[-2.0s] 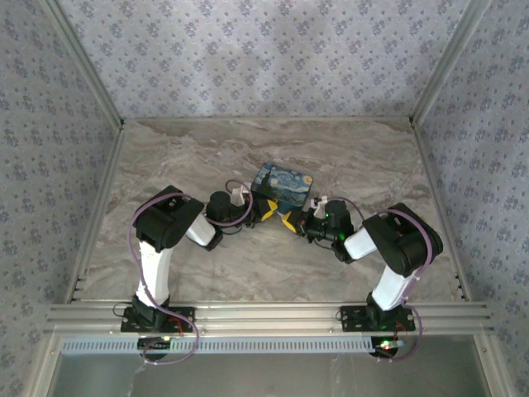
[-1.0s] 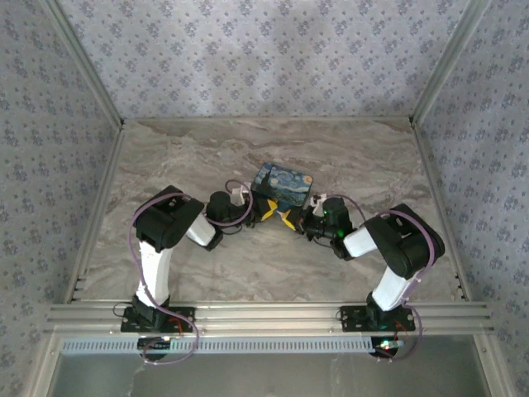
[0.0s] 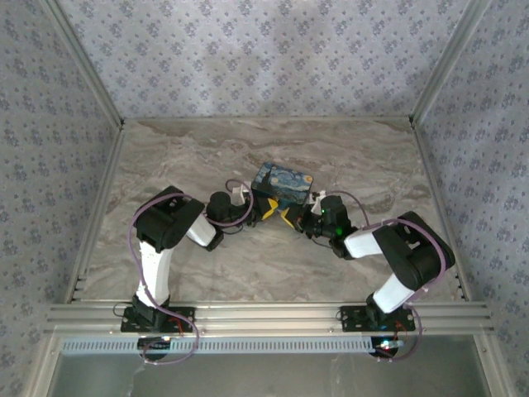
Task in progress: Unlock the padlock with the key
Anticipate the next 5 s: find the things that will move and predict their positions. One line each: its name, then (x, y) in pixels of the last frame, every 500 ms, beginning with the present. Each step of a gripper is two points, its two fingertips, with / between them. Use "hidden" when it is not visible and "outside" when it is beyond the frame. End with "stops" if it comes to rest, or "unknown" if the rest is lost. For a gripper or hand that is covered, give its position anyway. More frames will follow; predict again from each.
robot's left gripper: (276, 206)/(276, 205) (276, 204)/(276, 203) (276, 209)/(276, 208) (277, 211)/(277, 210) (277, 211)/(278, 210) (277, 211)/(277, 211) (276, 211)/(277, 210) (278, 208)/(279, 207) (279, 207)/(279, 207) (278, 212)/(278, 211) (274, 219)/(277, 214)
robot's right gripper: (283, 214)/(283, 214) (279, 211)/(280, 211) (281, 210)/(283, 214) (287, 216)/(292, 218) (282, 219)/(291, 218) (275, 218)/(285, 214) (275, 220)/(285, 215) (278, 219)/(285, 214) (279, 218)/(285, 213) (281, 222)/(282, 221) (279, 227)/(280, 226)

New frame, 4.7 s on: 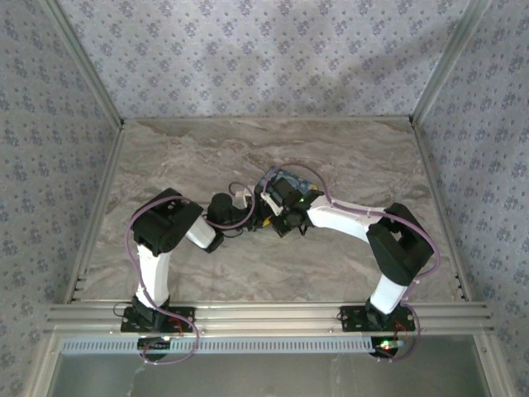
robot's left gripper: (278, 213)/(279, 210) (272, 222)/(275, 217) (260, 214)/(264, 209) (247, 200)/(256, 196) (242, 194)/(252, 190) (243, 193)/(254, 189) (247, 187)/(258, 183) (249, 187)/(261, 184) (256, 187)/(264, 184) (262, 184)/(265, 183) (264, 183)/(266, 182)
robot's right gripper: (280, 223)/(281, 222) (276, 230)/(281, 226) (280, 226)/(288, 221) (280, 219)/(291, 215) (281, 220)/(292, 217) (282, 221)/(290, 218) (285, 222)/(287, 221) (286, 225)/(287, 224) (286, 225)/(288, 223) (281, 224)/(283, 222) (280, 224)/(281, 223)

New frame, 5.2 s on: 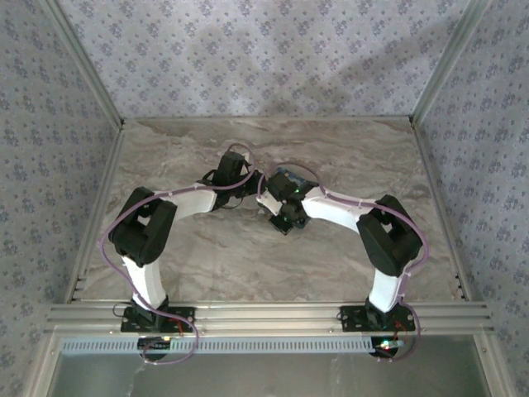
robot's left gripper: (264, 183)/(266, 182) (265, 183)/(266, 183) (265, 183)/(267, 183) (265, 184)/(267, 183) (267, 184)/(268, 184) (263, 188)/(265, 187) (251, 194)/(254, 193) (244, 197)/(250, 195) (235, 206)/(242, 202) (219, 208)/(233, 204) (185, 210)/(212, 202)
robot's right gripper: (279, 225)/(281, 223) (279, 228)/(285, 223) (279, 230)/(285, 226) (282, 227)/(282, 227) (276, 220)/(277, 219) (275, 217)/(275, 217) (285, 217)/(285, 216) (298, 227)/(303, 224) (300, 218)/(305, 216) (296, 223)/(309, 218) (323, 206)/(353, 206)

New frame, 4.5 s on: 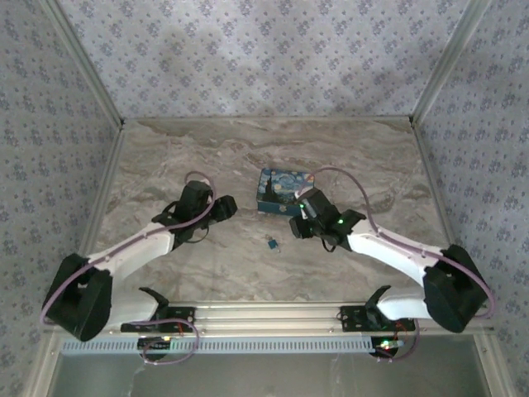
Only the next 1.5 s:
robot's left gripper: (220, 208)/(233, 203) (186, 210)/(213, 202) (138, 194)/(168, 186) (144, 194)/(173, 189)
robot's right gripper: (295, 223)/(308, 218) (322, 206)/(352, 206) (378, 194)/(408, 205) (367, 191)/(397, 199)

